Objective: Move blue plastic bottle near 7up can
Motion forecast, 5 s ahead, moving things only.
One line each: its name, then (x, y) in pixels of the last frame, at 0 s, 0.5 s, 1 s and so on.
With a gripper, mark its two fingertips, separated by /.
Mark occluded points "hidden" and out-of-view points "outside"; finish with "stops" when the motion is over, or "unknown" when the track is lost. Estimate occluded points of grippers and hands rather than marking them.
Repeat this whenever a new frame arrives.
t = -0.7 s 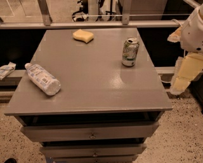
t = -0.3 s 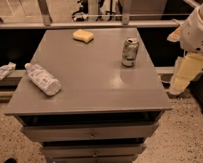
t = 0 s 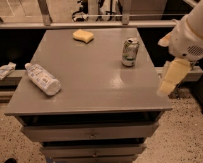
clear plastic bottle with blue label: (43, 79) (43, 79) (43, 79) (43, 79) (43, 79) (43, 79) (43, 79) (43, 79) (43, 79) (44, 76) (54, 70)
robot gripper: (161, 94)/(160, 43) (124, 100)/(127, 56) (95, 98)/(103, 60) (91, 98)/(102, 60) (76, 96)/(93, 60) (56, 92)/(79, 61) (46, 90)/(70, 62) (40, 90)/(62, 64) (33, 94)/(54, 67) (37, 92)/(54, 69) (53, 85)/(65, 67)

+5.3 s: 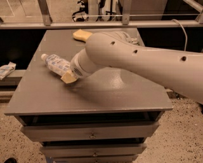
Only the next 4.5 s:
clear plastic bottle with blue label: (61, 67) (83, 64) (100, 62) (104, 67) (115, 73) (124, 74) (129, 71) (128, 70) (128, 72) (128, 73)
robot gripper: (63, 80)/(72, 65) (86, 77)/(95, 63) (103, 74)/(111, 60) (111, 79)/(117, 63) (122, 85)/(128, 68) (133, 87)/(137, 70) (139, 84)/(142, 67) (137, 83)/(142, 63) (135, 86)/(141, 61) (138, 87)/(147, 54)

